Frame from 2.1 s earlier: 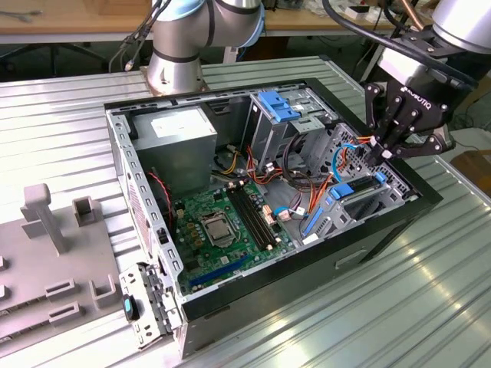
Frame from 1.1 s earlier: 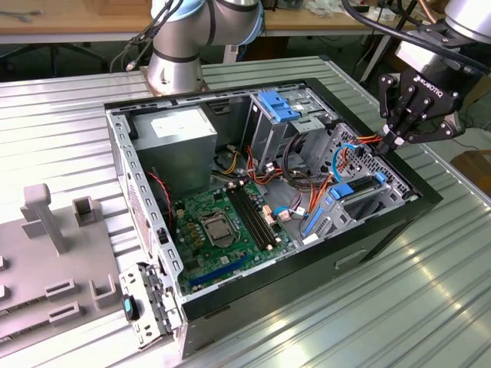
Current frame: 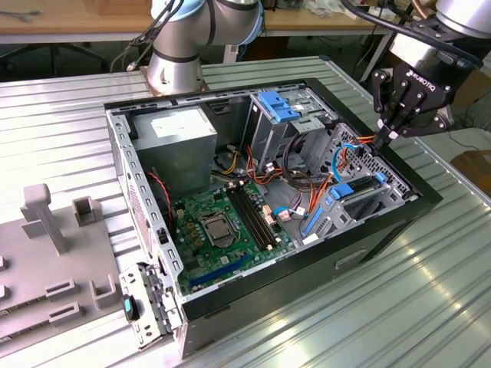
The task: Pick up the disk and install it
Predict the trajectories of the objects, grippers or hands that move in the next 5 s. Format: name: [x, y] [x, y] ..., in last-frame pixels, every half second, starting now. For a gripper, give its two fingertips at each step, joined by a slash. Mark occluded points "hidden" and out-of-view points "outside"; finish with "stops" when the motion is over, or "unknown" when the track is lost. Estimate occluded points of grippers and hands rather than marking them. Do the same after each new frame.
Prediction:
gripper: [382, 142]/[382, 142] [380, 143]/[381, 143] [381, 142]/[381, 142] [380, 140]/[380, 140] [379, 140]/[379, 140] [378, 140]/[378, 140] [380, 136]/[380, 136] [379, 136]/[380, 136] [381, 134]/[381, 134] stops

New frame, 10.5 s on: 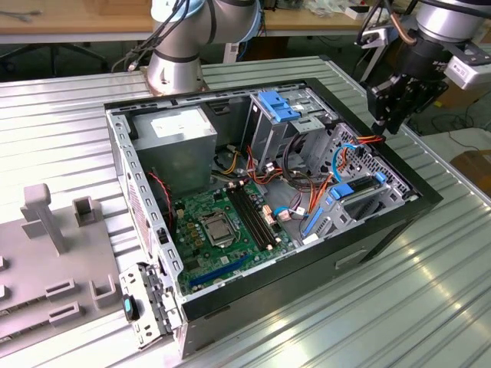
gripper: [378, 130]/[391, 128] [376, 132]/[389, 129] [376, 132]/[389, 129] [377, 133]/[390, 130] [377, 133]/[389, 130] [380, 133]/[385, 132] stops

